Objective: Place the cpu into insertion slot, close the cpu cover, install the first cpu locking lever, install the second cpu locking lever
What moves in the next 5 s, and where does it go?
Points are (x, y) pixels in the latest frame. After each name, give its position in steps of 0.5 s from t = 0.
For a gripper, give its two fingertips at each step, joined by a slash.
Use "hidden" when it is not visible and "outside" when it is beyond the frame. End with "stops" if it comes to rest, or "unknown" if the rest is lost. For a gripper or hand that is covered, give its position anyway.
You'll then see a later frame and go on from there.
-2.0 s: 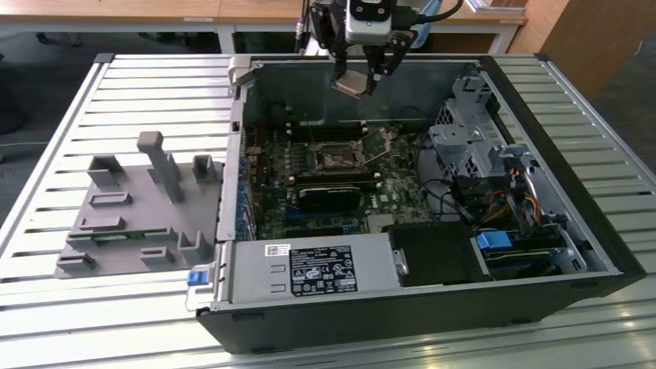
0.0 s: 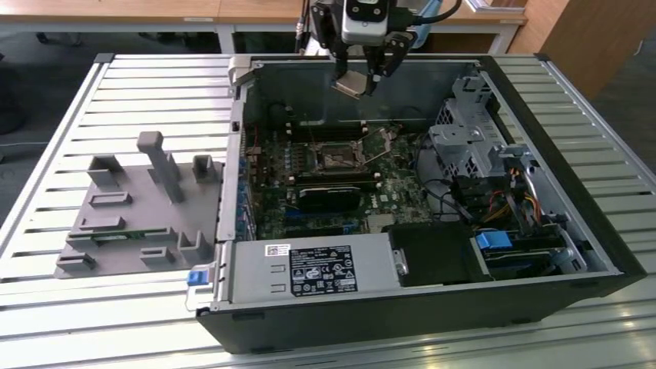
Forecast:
black robot gripper: (338, 80)/(368, 95) (338, 80)/(368, 95) (338, 80)/(368, 95) (338, 80)/(368, 95) (339, 80)/(367, 96) (340, 80)/(367, 97) (341, 81)/(367, 99) (343, 82)/(367, 100) (345, 84)/(366, 103) (346, 85)/(365, 105) (348, 88)/(365, 108)

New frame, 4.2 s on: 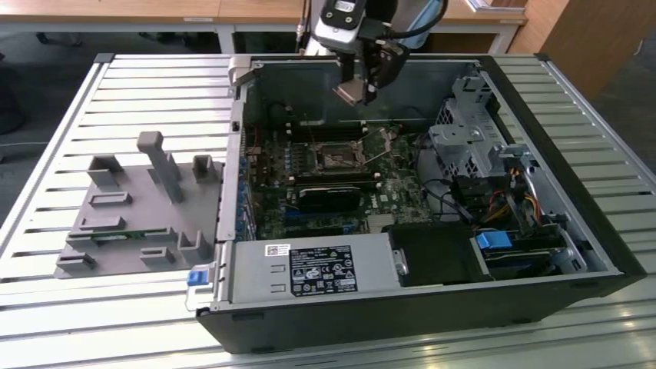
silver CPU chip: (352, 91) (352, 94) (353, 97) (353, 99) (352, 102) (352, 105) (352, 108) (352, 111) (350, 112) stops
black robot gripper: (345, 84)/(366, 104) (347, 86)/(365, 106) (348, 88)/(365, 109) (350, 90)/(364, 112) (351, 93)/(363, 115) (352, 96)/(362, 118) (353, 99)/(361, 122) (354, 103)/(360, 125) (352, 104)/(357, 126) stops

